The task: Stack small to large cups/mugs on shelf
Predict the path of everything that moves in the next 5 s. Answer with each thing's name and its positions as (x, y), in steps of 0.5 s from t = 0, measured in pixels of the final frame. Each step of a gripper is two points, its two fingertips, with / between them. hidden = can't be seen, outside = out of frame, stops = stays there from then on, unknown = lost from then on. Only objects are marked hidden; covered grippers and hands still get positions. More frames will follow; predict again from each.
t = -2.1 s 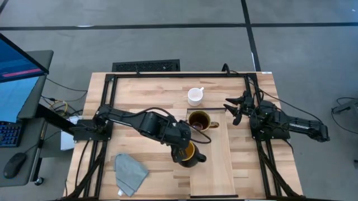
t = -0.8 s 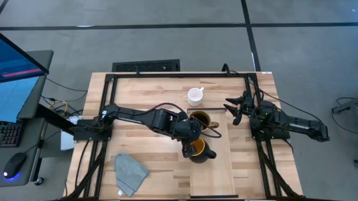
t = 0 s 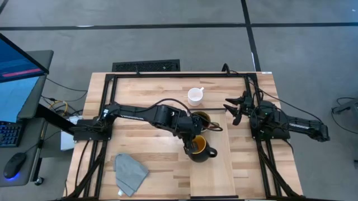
robot's left gripper: (194, 138)/(194, 139) (195, 140)/(196, 142) stops

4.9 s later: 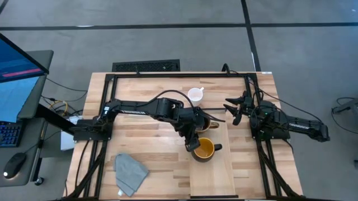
robot's left gripper: (196, 139)/(198, 143) (197, 140)/(199, 144) (196, 138)/(199, 146) (191, 138)/(195, 146) (186, 132)/(190, 141) (173, 114)/(177, 125) (178, 110)/(180, 121) (171, 99)/(176, 110) (172, 119)/(171, 132) (156, 119)/(152, 132) (149, 117)/(147, 128)

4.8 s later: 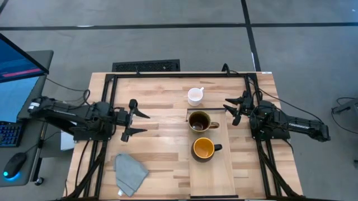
robot's left gripper: (150, 118)/(148, 129) (149, 113)/(147, 124) (148, 109)/(148, 118) (147, 107)/(149, 115) (145, 108)/(145, 117) (141, 108)/(142, 117) stops
robot's right gripper: (223, 105)/(226, 99) (223, 105)/(226, 99) (223, 105)/(226, 99) (223, 105)/(226, 99) (223, 105)/(226, 99) (223, 105)/(226, 99) (223, 105)/(226, 99) (227, 99)/(229, 93) (236, 89)/(240, 84) (238, 86)/(242, 81) (235, 76)/(240, 71)

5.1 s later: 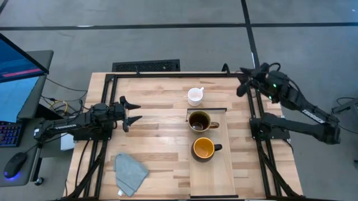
robot's left gripper: (141, 107)/(142, 116) (141, 107)/(142, 116) (141, 107)/(142, 116) (141, 107)/(142, 116) (141, 107)/(142, 116) (140, 105)/(142, 114) (140, 103)/(142, 113) (136, 97)/(141, 105) stops
robot's right gripper: (235, 73)/(240, 68) (224, 68)/(228, 64) (211, 72)/(212, 68) (216, 69)/(217, 66) (218, 68)/(219, 64) (218, 67)/(220, 65) (215, 71)/(216, 69) (210, 88)/(212, 85) (208, 92)/(209, 90) (206, 95)/(207, 93) (204, 94)/(207, 93)

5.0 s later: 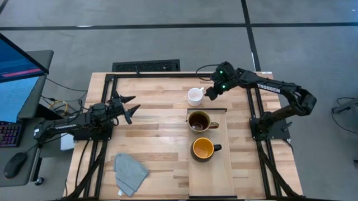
robot's right gripper: (204, 94)/(207, 93) (201, 99)/(204, 96) (201, 96)/(203, 94) (199, 95)/(202, 94) (201, 94)/(204, 94) (201, 95)/(204, 95) (200, 96)/(204, 95) (198, 95)/(204, 94) (199, 94)/(206, 94) (198, 96)/(204, 96) (196, 94)/(202, 94)

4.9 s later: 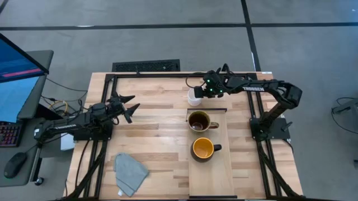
small white cup: (195, 97) (195, 97) (195, 97) (195, 97) (194, 98) (193, 99) (193, 96) (196, 89) (207, 84) (216, 89) (222, 98)
robot's right gripper: (196, 94)/(202, 94) (196, 94)/(202, 94) (196, 95)/(202, 94) (196, 95)/(202, 95) (198, 95)/(201, 95) (199, 95)/(199, 95) (199, 94)/(199, 94) (203, 85)/(203, 85) (214, 78)/(214, 78) (229, 87)/(229, 87) (232, 93)/(232, 93)

